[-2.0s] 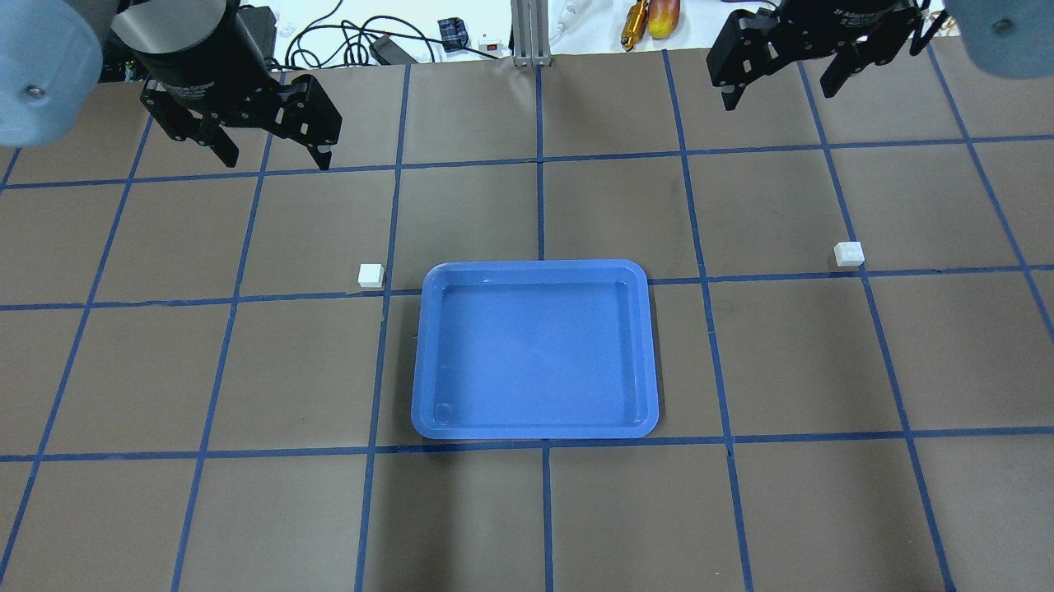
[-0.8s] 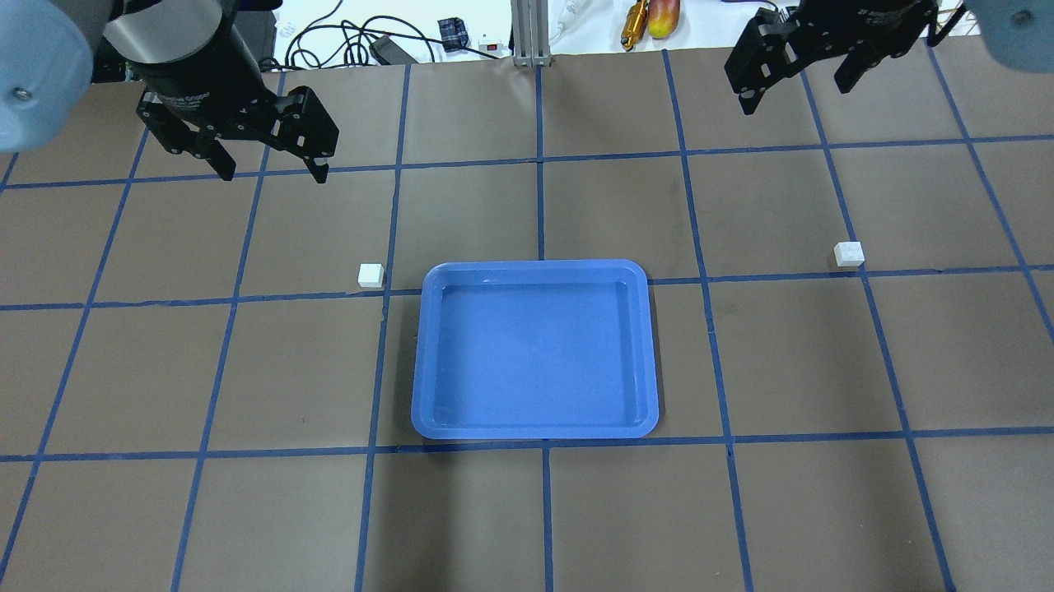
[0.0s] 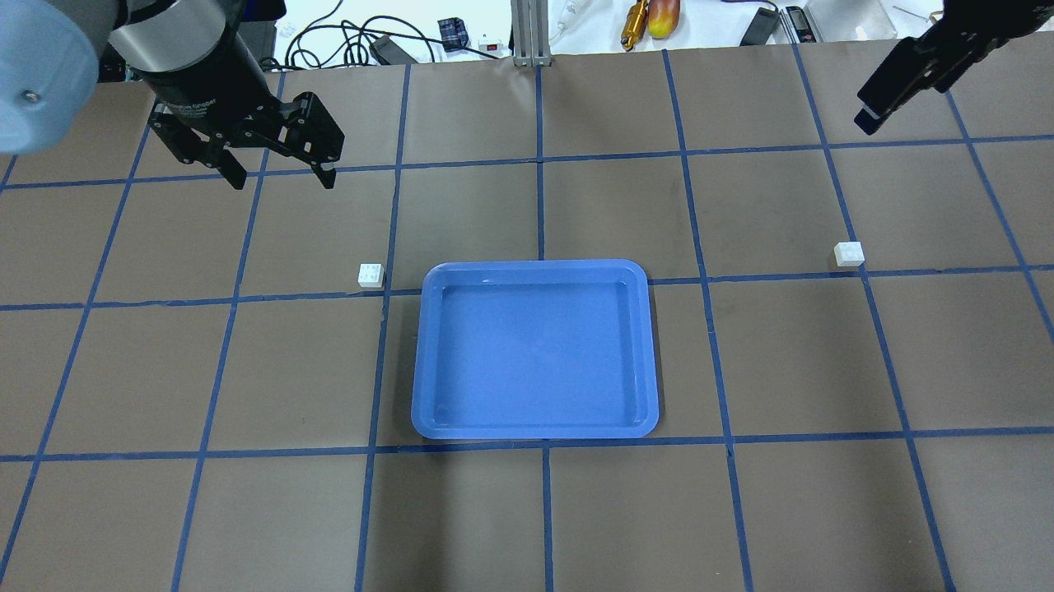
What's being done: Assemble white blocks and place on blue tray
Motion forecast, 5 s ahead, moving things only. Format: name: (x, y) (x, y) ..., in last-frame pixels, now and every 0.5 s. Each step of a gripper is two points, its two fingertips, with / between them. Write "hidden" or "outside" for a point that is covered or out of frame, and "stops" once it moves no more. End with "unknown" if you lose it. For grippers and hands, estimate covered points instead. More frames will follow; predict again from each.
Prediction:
white block: (371, 276) (371, 276) (371, 276) (371, 276) (371, 276) (371, 266) (418, 276) (467, 298) (501, 322) (534, 345) (534, 345)
white block: (848, 253) (848, 253) (848, 253) (848, 253) (848, 253) (848, 253) (848, 253) (844, 246) (837, 232) (828, 219) (781, 214)
robot's left gripper: (248, 187)/(328, 185) (291, 239)/(358, 237) (326, 258)/(383, 262) (340, 260)/(389, 267) (354, 274)/(382, 276) (358, 268)/(378, 269) (411, 276)/(434, 274) (495, 317)/(519, 313) (523, 336)/(546, 333) (522, 348)/(545, 346) (510, 338)/(549, 334)
robot's right gripper: (870, 138)/(932, 97) (970, 170)/(1001, 113) (1045, 195)/(1038, 135) (961, 206)/(943, 151) (902, 237)/(888, 187) (870, 273)/(857, 223) (869, 285)/(854, 236) (863, 284)/(851, 244) (859, 263)/(853, 244) (829, 229)/(823, 208) (751, 227)/(742, 206)

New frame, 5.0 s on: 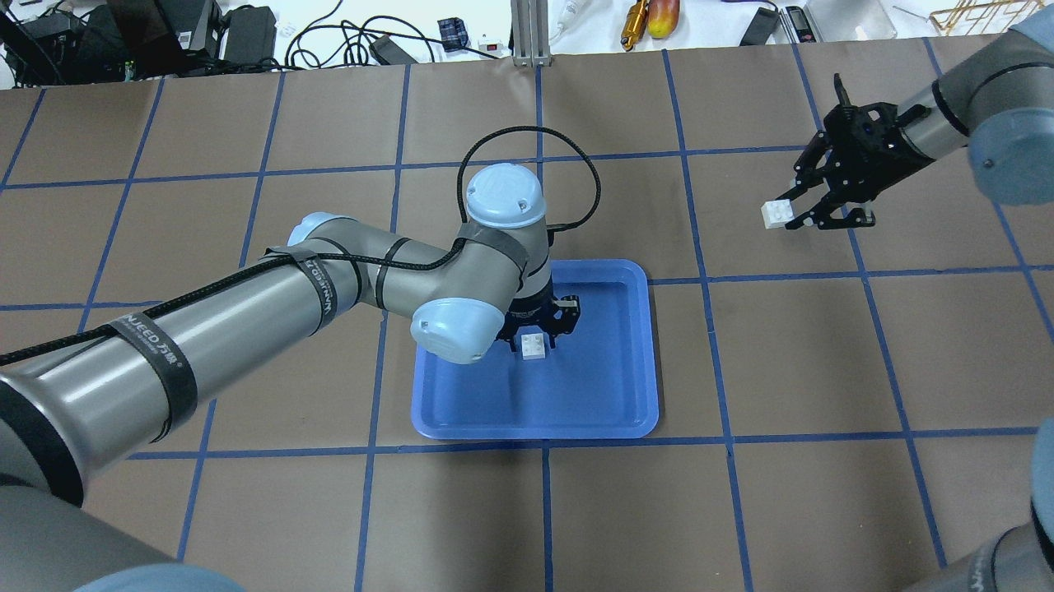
white block: (777, 214) (669, 234) (613, 280) (588, 318) (581, 335) (574, 335) (564, 334) (557, 337) (555, 343) stops
robot's left gripper: (507, 335)/(548, 331) (474, 322)/(521, 313) (501, 340)/(509, 338) (508, 346)/(509, 346) stops
robot's right gripper: (744, 228)/(735, 207) (675, 250)/(666, 229) (624, 292)/(615, 271) (598, 330)/(588, 310) (591, 348)/(582, 328) (585, 346)/(578, 325) (572, 346)/(566, 325) (568, 349)/(562, 328) (564, 356)/(559, 335) (567, 368)/(557, 324) (572, 359)/(561, 303)

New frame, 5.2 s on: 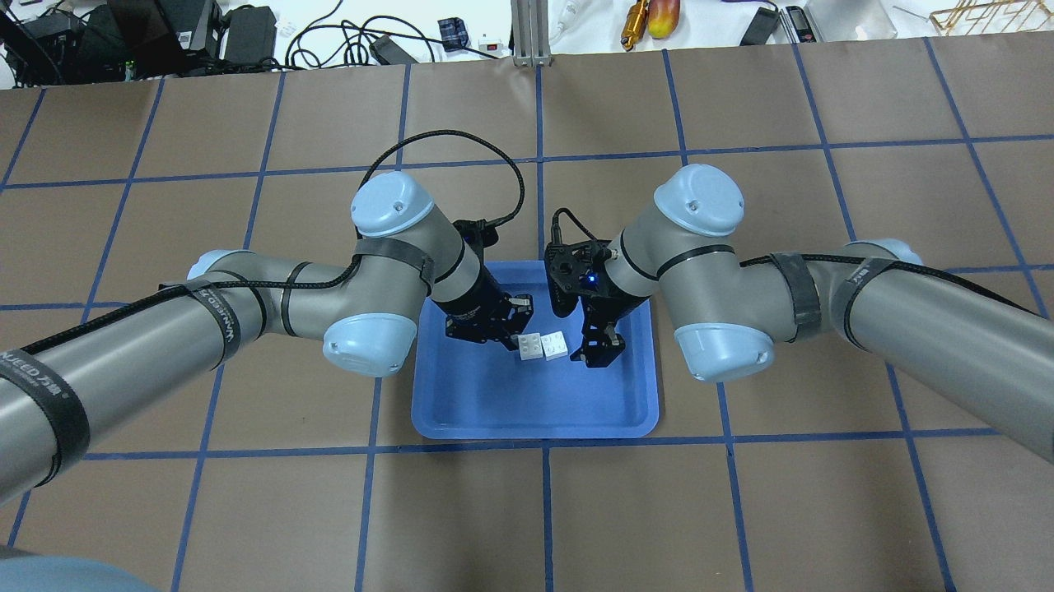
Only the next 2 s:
robot's left gripper: (516, 346)/(516, 346) (519, 344)/(520, 344) (503, 284)/(504, 284) (393, 193)/(393, 193) (237, 151)/(280, 153)
robot's right gripper: (577, 350)/(568, 292) (622, 294)/(621, 234) (724, 187)/(730, 124) (774, 140)/(820, 83) (739, 116)/(823, 93)

